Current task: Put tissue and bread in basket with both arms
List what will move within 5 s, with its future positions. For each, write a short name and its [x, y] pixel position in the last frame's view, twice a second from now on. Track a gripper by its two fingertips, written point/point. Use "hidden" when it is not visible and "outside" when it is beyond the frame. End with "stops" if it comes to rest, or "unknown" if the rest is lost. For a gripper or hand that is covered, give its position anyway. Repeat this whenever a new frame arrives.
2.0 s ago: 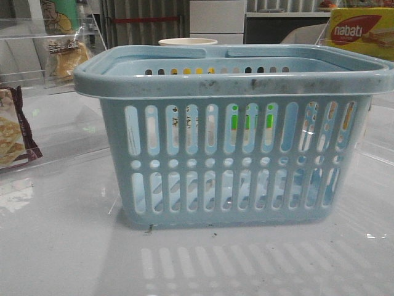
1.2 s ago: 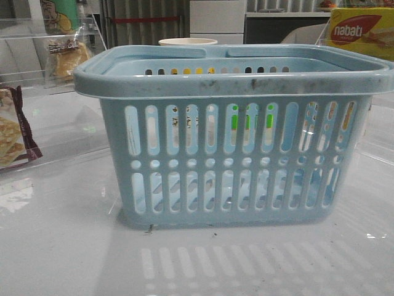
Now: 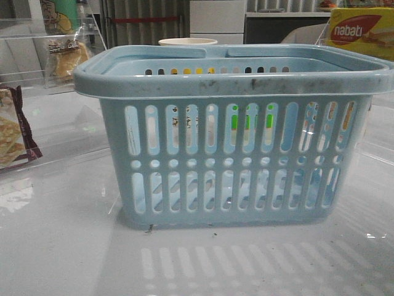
black tissue pack: hidden hidden hidden hidden hidden hidden [260, 17] [268, 96] [285, 184] [286, 189] [286, 189]
robot's left gripper: outside outside outside outside outside outside outside outside outside outside [1, 19]/[40, 19]
robot's right gripper: outside outside outside outside outside outside outside [265, 53]/[300, 54] [345, 7]/[379, 12] outside outside

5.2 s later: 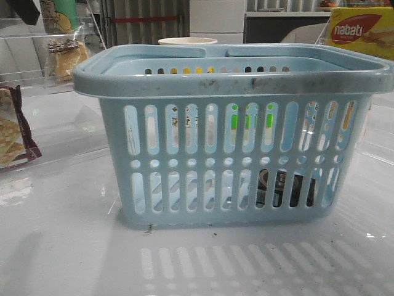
bread in clear wrapper: [68, 58] [68, 58] [68, 57] [67, 53] hidden [206, 42] [203, 106] [199, 152] [198, 156] stops
robot's left gripper: [6, 28]/[45, 28] [43, 54]/[77, 54] [57, 60]/[75, 60] [58, 41]/[65, 41] outside outside [198, 75]/[207, 78] [184, 15]/[208, 19] outside outside outside

